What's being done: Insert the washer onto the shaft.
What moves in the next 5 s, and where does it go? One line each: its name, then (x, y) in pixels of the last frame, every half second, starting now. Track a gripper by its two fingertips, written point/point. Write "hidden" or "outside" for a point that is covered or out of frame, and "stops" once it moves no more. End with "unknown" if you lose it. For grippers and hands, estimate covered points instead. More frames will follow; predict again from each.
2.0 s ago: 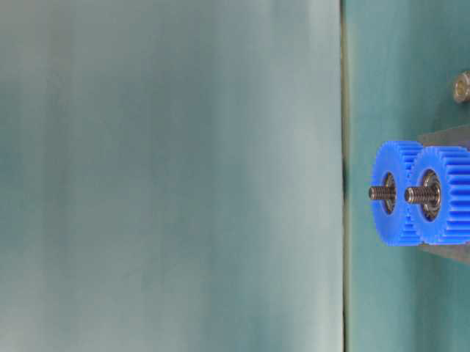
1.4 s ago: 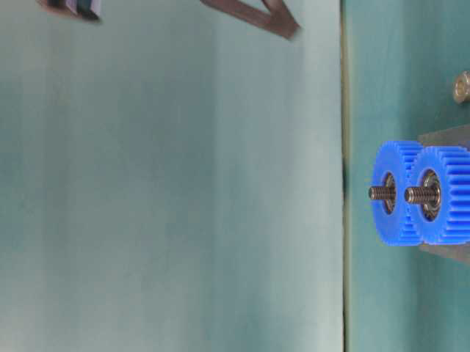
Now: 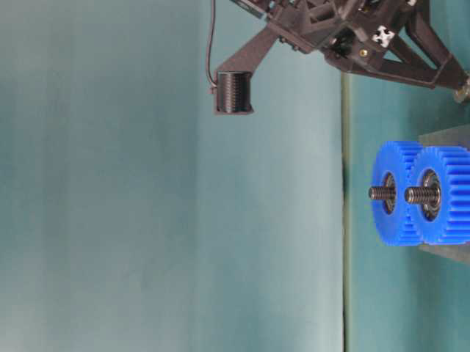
metal washer: (463, 87) (463, 87) (463, 87) (450, 89) (402, 112) (361, 164) (371, 188) (374, 194) (375, 196) (377, 195) (381, 194)
black gripper: (463, 82)/(455, 81) (469, 84)/(467, 84) (469, 86)/(467, 85) (457, 87)/(451, 86) (407, 109)/(402, 108) (366, 161)/(362, 160) (377, 185)/(372, 183) (379, 190)/(374, 189) (378, 193)/(374, 191) (381, 194)/(376, 193) (390, 160)/(376, 162)

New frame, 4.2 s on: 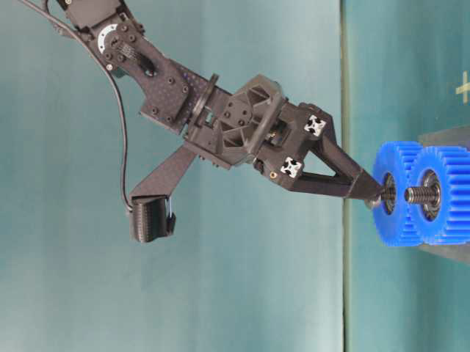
metal washer: (375, 196) (378, 195) (383, 194) (388, 193) stops
metal washer: hidden hidden hidden hidden hidden hidden hidden hidden hidden (396, 158) (402, 195)
black gripper: (379, 194)/(375, 192) (382, 194)/(377, 192) (395, 135)/(374, 138) (418, 79)/(386, 87) (469, 47)/(450, 58) (469, 55)/(469, 65) (469, 62)/(469, 67) (469, 62)/(469, 64) (441, 95)/(439, 96) (404, 152)/(398, 151) (411, 189)/(405, 188)

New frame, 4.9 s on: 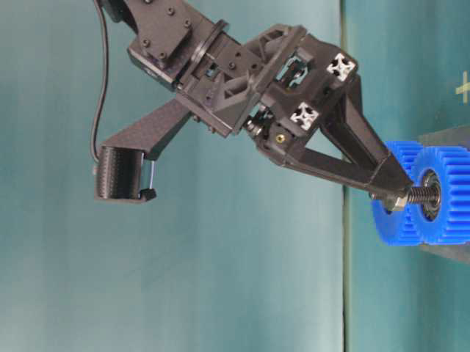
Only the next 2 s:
metal washer: (399, 195) (410, 195) (421, 196) (426, 196) (428, 195)
black gripper: (408, 189)/(402, 188) (419, 190)/(413, 188) (430, 190)/(424, 188) (423, 192)/(412, 189) (402, 194)/(385, 191)

